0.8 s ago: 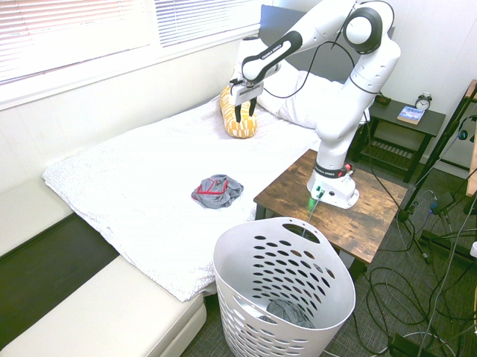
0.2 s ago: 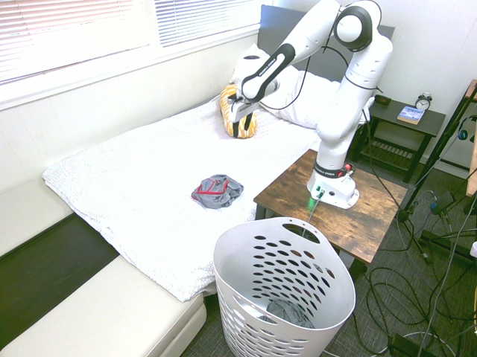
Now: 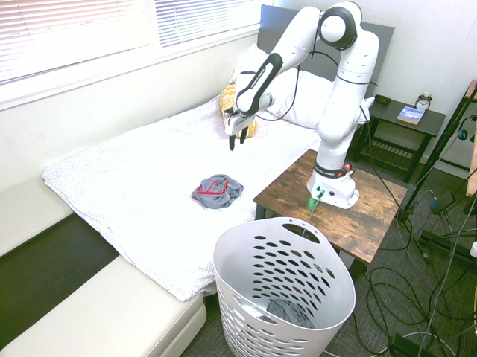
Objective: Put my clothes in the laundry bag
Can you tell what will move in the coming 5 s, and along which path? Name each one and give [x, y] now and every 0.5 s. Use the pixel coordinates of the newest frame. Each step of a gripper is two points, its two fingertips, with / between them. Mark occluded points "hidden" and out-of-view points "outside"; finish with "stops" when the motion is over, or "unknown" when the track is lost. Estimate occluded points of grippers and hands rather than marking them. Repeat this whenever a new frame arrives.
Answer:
gray garment with red trim: [217, 191] [217, 191] [217, 192] [217, 192] [217, 192] [217, 189] [215, 168] [212, 141] [220, 151] [258, 202] [271, 237]
robot gripper: [232, 150]/[242, 144] [223, 180]/[233, 173] [215, 190]/[226, 183] [216, 190]/[221, 187] [219, 190]/[222, 187] [220, 179]/[223, 178] [217, 150]/[219, 148] [212, 117]/[214, 115] [222, 123]/[223, 121] [262, 172]/[261, 168] [277, 209]/[275, 205]

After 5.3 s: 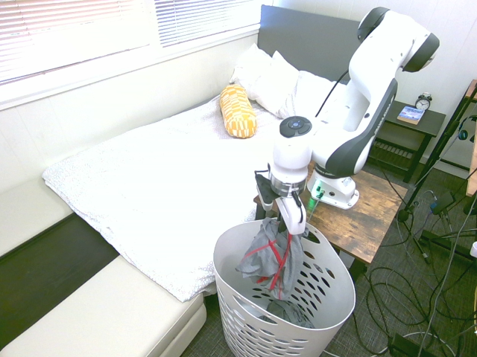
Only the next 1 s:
gray garment with red trim: [274, 257] [271, 308] [270, 311]
robot gripper: [282, 232]/[280, 228] [269, 227]/[266, 215] [224, 186]/[226, 176]

